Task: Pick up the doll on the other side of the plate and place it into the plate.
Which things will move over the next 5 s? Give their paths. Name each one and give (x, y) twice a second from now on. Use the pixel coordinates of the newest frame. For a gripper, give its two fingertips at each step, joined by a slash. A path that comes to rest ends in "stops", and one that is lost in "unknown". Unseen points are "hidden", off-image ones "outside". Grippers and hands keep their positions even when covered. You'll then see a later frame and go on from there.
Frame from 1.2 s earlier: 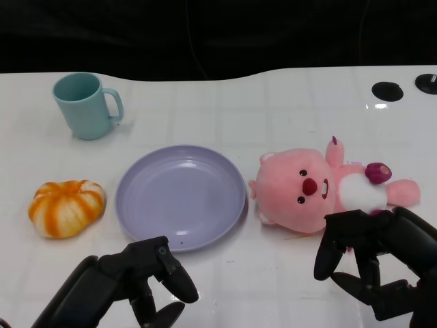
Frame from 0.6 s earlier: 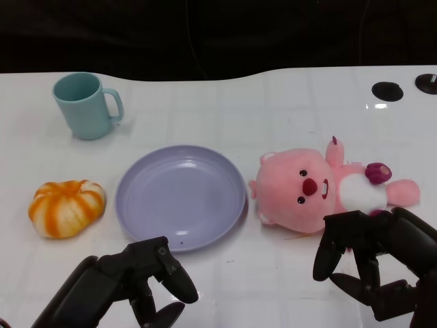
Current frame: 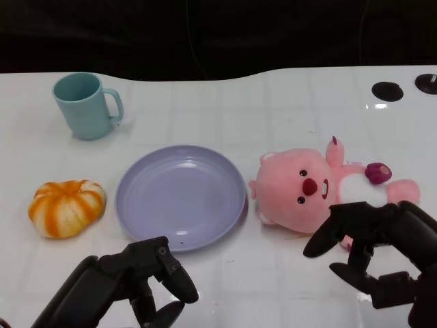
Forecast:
pink plush doll: (326, 191) (326, 191) (326, 191) (326, 191) (325, 190) (324, 182) (322, 175) (320, 169) (318, 166) stops
left gripper: (183, 303)/(195, 299) (183, 303)/(195, 301) (182, 304)/(195, 301) (182, 304)/(194, 301) (181, 306)/(193, 303) (180, 310)/(192, 307) (178, 313)/(190, 310) (176, 316)/(188, 313) (177, 319)/(190, 317) (180, 323)/(195, 321) (184, 326)/(200, 325)
right gripper: (330, 266)/(305, 254) (335, 241)/(313, 187) (343, 233)/(331, 175) (351, 226)/(348, 164) (331, 219)/(333, 161) (317, 209)/(326, 157) (311, 203)/(324, 152) (307, 198)/(322, 149) (309, 195)/(322, 148) (316, 193)/(324, 148) (322, 192)/(327, 148)

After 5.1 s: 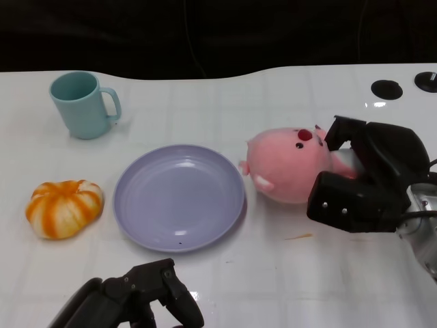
pink plush doll: (317, 166) (293, 146) (227, 140) (193, 160) (186, 187) (186, 186) stops
left gripper: (184, 327)/(201, 326) (188, 327)/(204, 327) (202, 327)/(219, 327) (203, 327)/(221, 327) (203, 327)/(220, 327) (202, 325)/(218, 325) (201, 322)/(216, 322) (198, 318)/(213, 317) (195, 315)/(210, 314) (190, 313)/(206, 313) (184, 311)/(200, 310)
right gripper: (324, 191)/(327, 148) (304, 172)/(302, 128) (238, 159)/(234, 119) (194, 172)/(208, 138) (175, 176)/(168, 122) (200, 192)/(187, 135) (225, 208)/(206, 149) (280, 227)/(257, 195) (321, 249)/(301, 239) (341, 268)/(327, 272) (336, 275)/(321, 279)

